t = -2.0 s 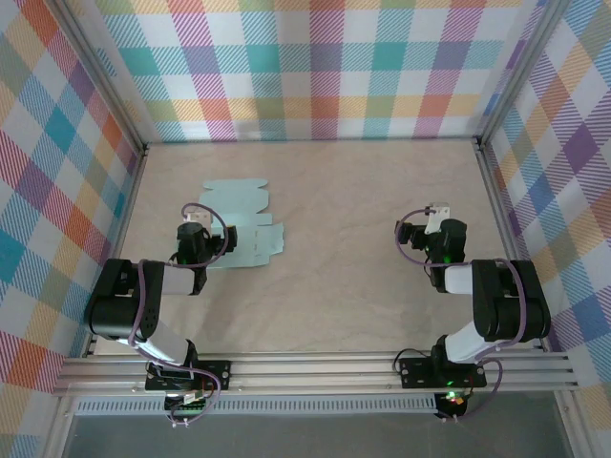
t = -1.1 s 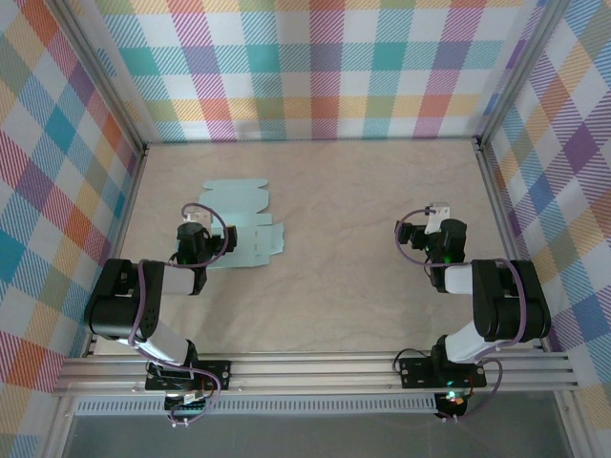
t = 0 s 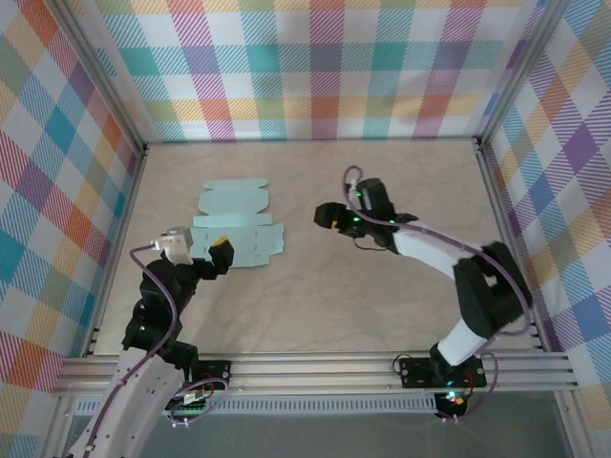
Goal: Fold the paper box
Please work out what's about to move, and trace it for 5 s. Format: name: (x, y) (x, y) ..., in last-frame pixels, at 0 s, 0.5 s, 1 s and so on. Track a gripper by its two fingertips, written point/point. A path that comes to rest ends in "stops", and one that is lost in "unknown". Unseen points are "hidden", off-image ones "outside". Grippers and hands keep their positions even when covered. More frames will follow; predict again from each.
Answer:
light blue paper box: (232, 226) (232, 226) (232, 226) (231, 225) (244, 233) (292, 249) (298, 247) (298, 247) (298, 246) (292, 247) (295, 255)
robot's left gripper: (193, 239)/(226, 238) (195, 249)/(227, 247) (196, 251)/(229, 248) (197, 251)/(229, 248) (199, 252)/(232, 249) (222, 251)/(251, 250) (256, 229)/(283, 231) (273, 216)/(292, 216) (271, 220)/(291, 219) (263, 225)/(290, 223) (268, 220)/(295, 225)
robot's right gripper: (316, 216)/(332, 222) (276, 231)/(285, 234) (274, 234)/(286, 238) (274, 237)/(281, 241) (288, 243)/(288, 243) (346, 239)/(346, 239) (348, 223)/(373, 220) (345, 265)/(362, 275) (325, 267)/(333, 274) (325, 260)/(325, 260) (343, 253)/(343, 253)

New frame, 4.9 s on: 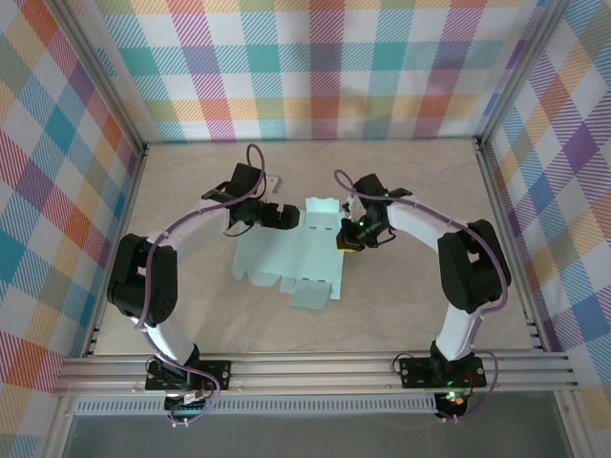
light blue paper box: (292, 251) (308, 269) (308, 269) (308, 269) (309, 268) (310, 266) (315, 257) (318, 250) (323, 244) (326, 248) (326, 251)
robot's left gripper: (267, 215)/(295, 219) (267, 245)/(293, 249) (264, 264)/(291, 266) (258, 273)/(286, 275) (259, 271)/(287, 273) (260, 269)/(288, 271) (273, 254)/(297, 259) (305, 208)/(323, 218) (311, 174)/(323, 185) (316, 169)/(313, 184) (315, 178)/(312, 193)
robot's right gripper: (338, 249)/(338, 249) (342, 245)/(356, 243) (351, 244)/(378, 244) (352, 255)/(365, 257) (353, 262)/(357, 263) (355, 260)/(355, 260) (357, 247)/(357, 247) (354, 228)/(354, 228) (356, 208)/(356, 208) (353, 215)/(353, 215) (354, 219)/(354, 219)

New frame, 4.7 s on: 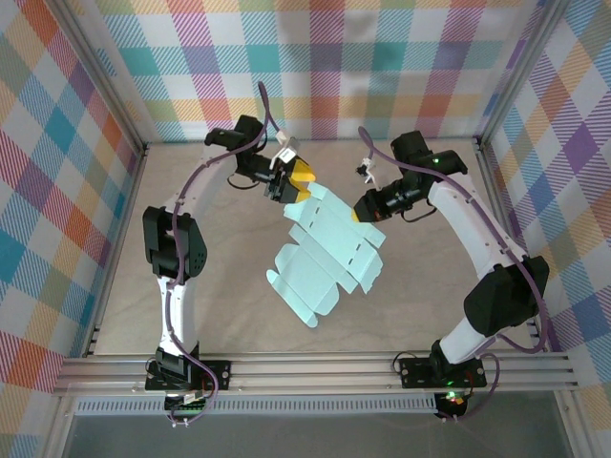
light blue paper box: (327, 252) (326, 250) (326, 249) (326, 248) (327, 250) (328, 250) (328, 245) (329, 240) (330, 241) (330, 244) (330, 237)
robot's left gripper: (314, 180)/(310, 195) (315, 176)/(313, 191) (315, 181)/(314, 188) (315, 184)/(315, 184) (315, 187)/(315, 187) (329, 192)/(329, 192) (346, 191)/(346, 191) (345, 187)/(346, 188) (338, 181)/(340, 183) (346, 192)/(354, 199) (306, 156)/(332, 175)

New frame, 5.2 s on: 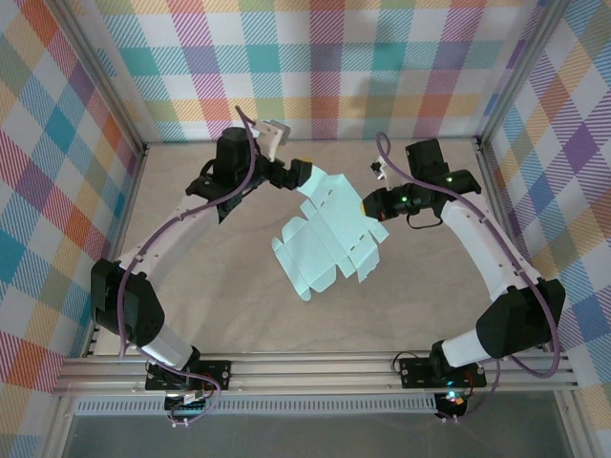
light blue paper box: (329, 232) (332, 220) (329, 221) (327, 223) (327, 225) (329, 227) (331, 230) (342, 228) (343, 225) stops
robot's left gripper: (281, 148)/(310, 163) (259, 186)/(280, 194) (285, 194)/(291, 209) (293, 202)/(293, 211) (299, 204)/(298, 209) (299, 208)/(299, 208) (304, 213)/(304, 213) (322, 212)/(323, 213) (334, 211)/(335, 212) (324, 205)/(325, 206) (335, 208)/(337, 210)

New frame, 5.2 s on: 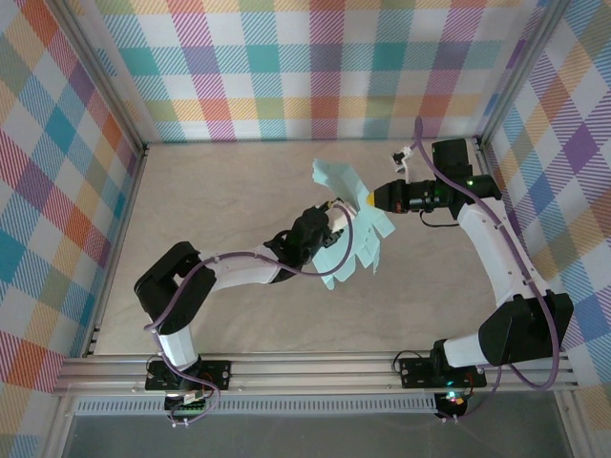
light blue paper box: (349, 223) (339, 223) (344, 232) (343, 240) (347, 239) (329, 251) (314, 262) (314, 263) (319, 261) (323, 258) (324, 257)
robot's left gripper: (334, 206)/(337, 210) (296, 186)/(324, 206) (249, 198)/(280, 205) (249, 203)/(279, 207) (250, 207)/(280, 210) (233, 207)/(263, 205) (212, 212)/(241, 206) (209, 215)/(237, 207) (210, 213)/(238, 205) (228, 204)/(254, 198) (250, 212)/(271, 206)
robot's right gripper: (368, 201)/(368, 201) (368, 201)/(368, 201) (373, 208)/(373, 208) (375, 220)/(375, 220) (381, 219)/(381, 219) (350, 221)/(350, 221) (335, 231)/(336, 231) (337, 230)/(337, 230) (340, 237)/(340, 237) (336, 234)/(336, 234) (332, 233)/(332, 233)

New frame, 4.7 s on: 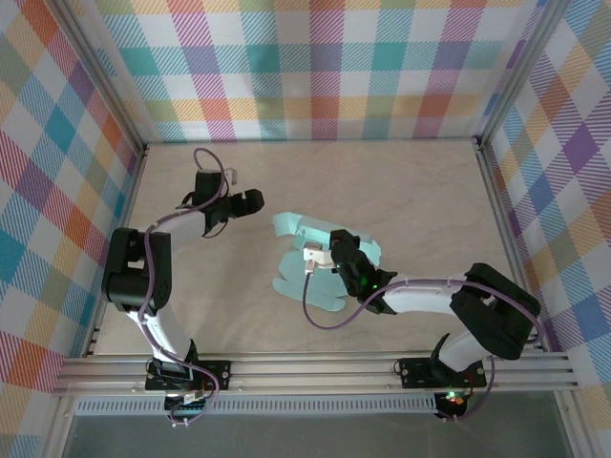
robot's left gripper: (239, 205)/(261, 200) (256, 212)/(274, 207) (274, 217)/(287, 214) (278, 229)/(288, 229) (280, 234)/(289, 235) (286, 230)/(294, 233) (294, 230)/(302, 233) (302, 232)/(306, 234) stops

